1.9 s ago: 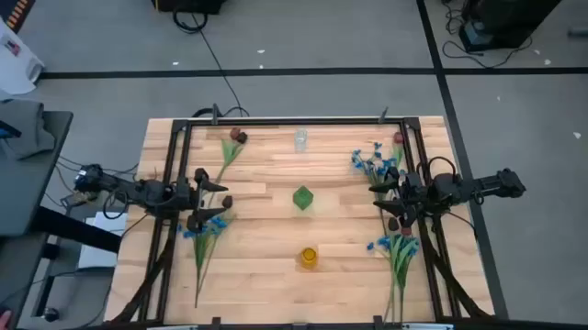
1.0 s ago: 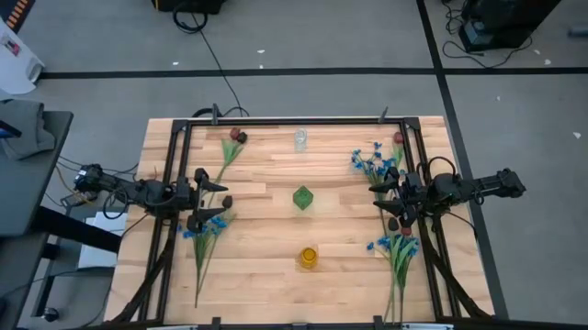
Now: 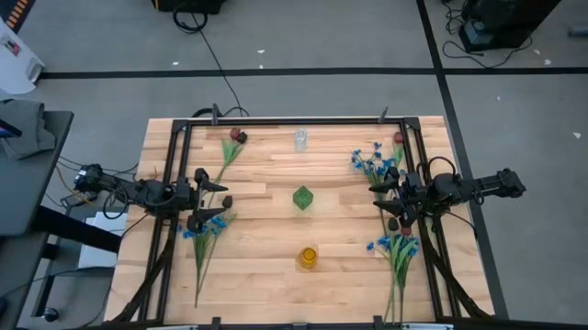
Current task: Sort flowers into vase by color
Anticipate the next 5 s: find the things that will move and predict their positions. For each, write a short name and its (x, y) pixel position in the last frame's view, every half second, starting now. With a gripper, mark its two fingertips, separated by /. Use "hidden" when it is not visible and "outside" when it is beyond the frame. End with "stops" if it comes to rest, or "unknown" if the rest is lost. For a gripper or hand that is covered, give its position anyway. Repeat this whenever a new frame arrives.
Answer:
robot's left gripper: (228, 191)/(226, 210) (228, 191)/(226, 210) (228, 191)/(226, 210) (228, 191)/(226, 210) (228, 191)/(226, 210) (228, 191)/(226, 210) (228, 191)/(226, 210) (228, 190)/(226, 210) (229, 193)/(225, 207) (229, 193)/(222, 202) (229, 191)/(221, 194)

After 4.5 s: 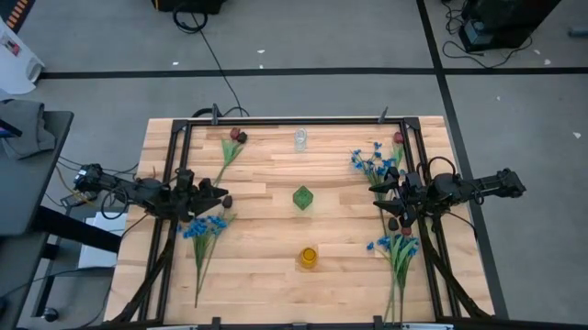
robot's left gripper: (229, 193)/(222, 202) (229, 191)/(221, 194) (225, 178)/(218, 178) (221, 171)/(221, 172) (217, 171)/(224, 178) (213, 167)/(221, 181) (211, 156)/(222, 169) (211, 152)/(224, 162) (215, 155)/(228, 163) (219, 159)/(232, 167) (222, 157)/(233, 163)

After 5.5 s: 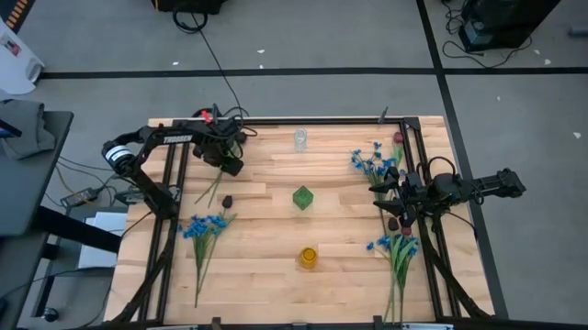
black tulip: (225, 163) (225, 163) (225, 163) (224, 164) (225, 165) (230, 163) (235, 163) (239, 165) (243, 166) (266, 147) (284, 125)
robot's left gripper: (220, 167)/(227, 170) (223, 163)/(230, 167) (224, 163)/(229, 166) (226, 164)/(227, 165) (226, 167)/(227, 167) (232, 165)/(233, 165) (232, 162)/(234, 163) (234, 164)/(234, 165) (247, 167)/(247, 168) (269, 149)/(269, 150) (287, 125)/(287, 125)

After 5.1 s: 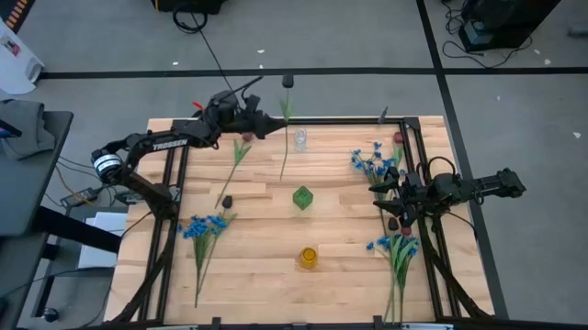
black tulip: (287, 121) (293, 102) (307, 94) (312, 80) (312, 84) (314, 87) (314, 93) (312, 101) (311, 104) (316, 105) (307, 100)
robot's left gripper: (288, 122)/(288, 122) (290, 103)/(290, 103) (306, 100)/(306, 100) (309, 84)/(309, 85) (311, 93)/(311, 93) (316, 92)/(316, 93) (315, 99)/(315, 99) (312, 106)/(313, 106) (310, 108)/(311, 110) (307, 107)/(310, 114) (306, 106)/(311, 115)

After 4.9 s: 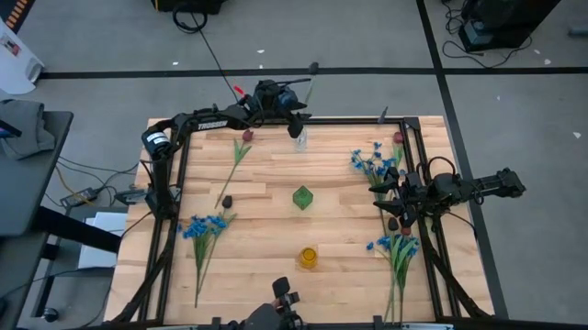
robot's left gripper: (306, 106)/(311, 115) (294, 108)/(299, 117) (274, 117)/(280, 125) (267, 126)/(273, 135) (256, 130)/(263, 139) (250, 150)/(255, 159) (240, 177)/(241, 186) (242, 190)/(242, 200) (242, 190)/(241, 201) (246, 208)/(243, 220) (246, 214)/(242, 226)
robot's right gripper: (374, 203)/(369, 190) (374, 203)/(369, 190) (374, 203)/(369, 190) (374, 203)/(369, 190) (374, 203)/(369, 190) (374, 203)/(369, 189) (374, 202)/(369, 189) (372, 193)/(369, 181) (394, 173)/(388, 162) (388, 164)/(386, 154) (374, 166)/(376, 157)

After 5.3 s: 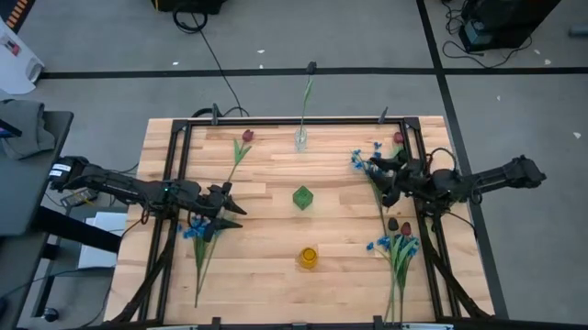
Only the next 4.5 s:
blue flower sprig: (377, 179) (377, 179) (377, 179) (377, 179) (377, 179) (375, 178) (373, 178) (369, 177) (357, 169) (349, 157)
robot's right gripper: (365, 172)/(368, 160) (345, 178)/(352, 166) (357, 177)/(367, 169) (376, 185)/(389, 181) (369, 196)/(382, 192) (374, 200)/(386, 197) (368, 201)/(379, 199) (373, 200)/(374, 200) (361, 194)/(361, 194) (341, 159)/(342, 159)

